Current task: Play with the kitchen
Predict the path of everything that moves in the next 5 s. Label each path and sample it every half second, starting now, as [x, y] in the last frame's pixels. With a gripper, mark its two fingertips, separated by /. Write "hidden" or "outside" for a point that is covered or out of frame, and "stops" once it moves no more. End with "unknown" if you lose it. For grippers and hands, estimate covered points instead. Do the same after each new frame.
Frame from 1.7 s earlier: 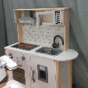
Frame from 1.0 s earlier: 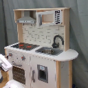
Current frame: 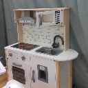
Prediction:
gripper: [3, 58]/[7, 65] [3, 58]/[8, 65] [5, 59]/[8, 66] [7, 61]/[10, 69] [9, 63]/[11, 70] [11, 63]/[13, 70] [14, 62]/[15, 70] [16, 63]/[17, 70] [17, 64]/[17, 71] [19, 63]/[19, 71] [19, 62]/[20, 70]

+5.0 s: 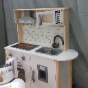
white toy oven door with window: [19, 75] [18, 76] [17, 76] [16, 77] [16, 77] [16, 77] [16, 77] [16, 77] [16, 77] [16, 77] [14, 77]
gripper: [19, 62]/[20, 70] [19, 66]/[19, 66] [16, 67]/[16, 67] [14, 67]/[14, 67] [14, 67]/[14, 67] [12, 67]/[12, 67] [12, 69]/[12, 69] [13, 65]/[14, 73] [16, 65]/[16, 72] [16, 67]/[16, 70] [11, 68]/[11, 68]

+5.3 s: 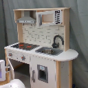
white toy oven door with window: [12, 78] [9, 78] stops
gripper: [9, 69]/[9, 69] [7, 69]/[7, 69] [6, 69]/[6, 69] [6, 66]/[6, 74] [3, 65]/[3, 72] outside/[0, 66] outside outside outside/[1, 56] [1, 47]/[3, 55] [3, 46]/[4, 54]

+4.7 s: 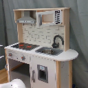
gripper: [2, 47]/[4, 55] [3, 45]/[4, 53] [3, 44]/[4, 52] [3, 45]/[3, 53] [4, 47]/[3, 55] [8, 50]/[6, 57] [10, 52]/[7, 58] [11, 53]/[9, 59] [12, 56]/[11, 61] [14, 58]/[13, 63] [17, 61]/[16, 66]

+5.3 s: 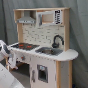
white toy oven door with window: [9, 78] hidden hidden hidden hidden hidden hidden [5, 78] [4, 77] [2, 77] [1, 76]
gripper: [18, 63]/[17, 68] [19, 64]/[19, 69] [20, 65]/[20, 70] [20, 67]/[20, 67] [20, 69]/[20, 69] [18, 72]/[18, 72] [13, 75]/[13, 75] [8, 75]/[8, 75] [5, 75]/[5, 75] [3, 76]/[3, 76] [1, 77]/[1, 77]

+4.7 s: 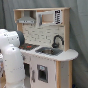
gripper: [2, 76]/[2, 76] outside outside outside [1, 72]/outside [4, 71]/[1, 76] [4, 69]/[1, 74] [5, 68]/[1, 73] [6, 67]/[3, 73] [8, 65]/[5, 70] [9, 62]/[6, 67]

